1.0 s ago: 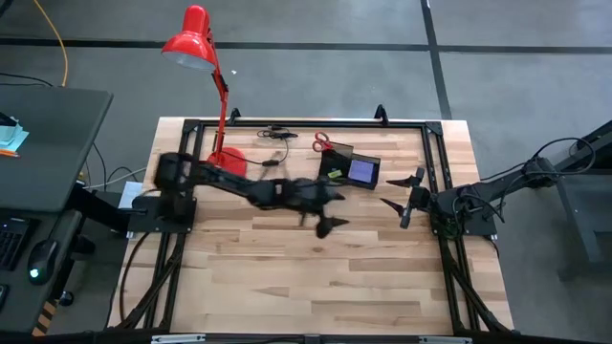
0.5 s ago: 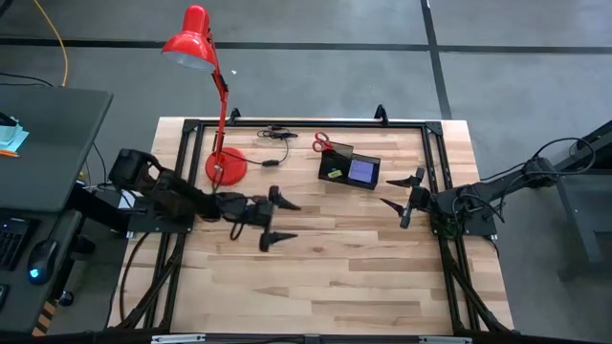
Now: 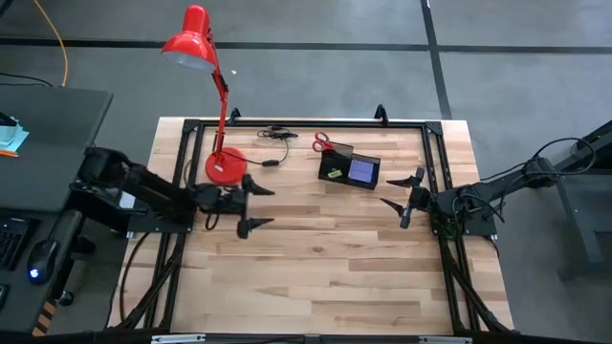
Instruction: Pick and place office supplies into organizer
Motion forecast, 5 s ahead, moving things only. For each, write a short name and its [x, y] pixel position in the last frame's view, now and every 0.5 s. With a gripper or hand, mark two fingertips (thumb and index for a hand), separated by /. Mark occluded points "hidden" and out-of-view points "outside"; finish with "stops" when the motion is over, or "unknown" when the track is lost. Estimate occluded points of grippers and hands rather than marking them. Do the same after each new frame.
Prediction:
robot's left gripper: [275, 195]/[274, 219] [263, 187]/[265, 211] [253, 183]/[254, 207] [242, 180]/[244, 204] stops
robot's right gripper: [380, 198]/[385, 182] [380, 198]/[385, 182] [380, 198]/[385, 182] [380, 198]/[385, 182] [380, 198]/[386, 182] [380, 198]/[386, 182] [380, 195]/[385, 180] [387, 206]/[387, 189] [392, 209]/[390, 192] stops

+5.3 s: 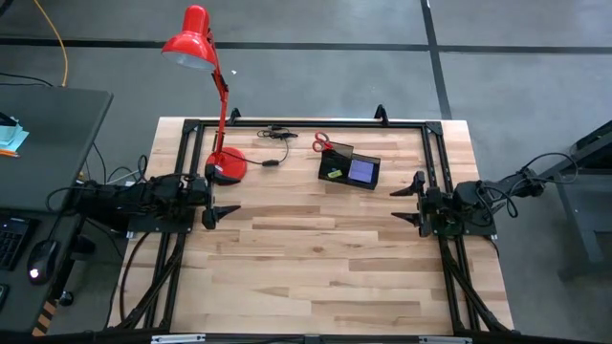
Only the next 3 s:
human hand: outside outside outside [1, 323]/[16, 298] [5, 293]/[25, 266] [7, 288]/[28, 261] [9, 283]/[30, 255]

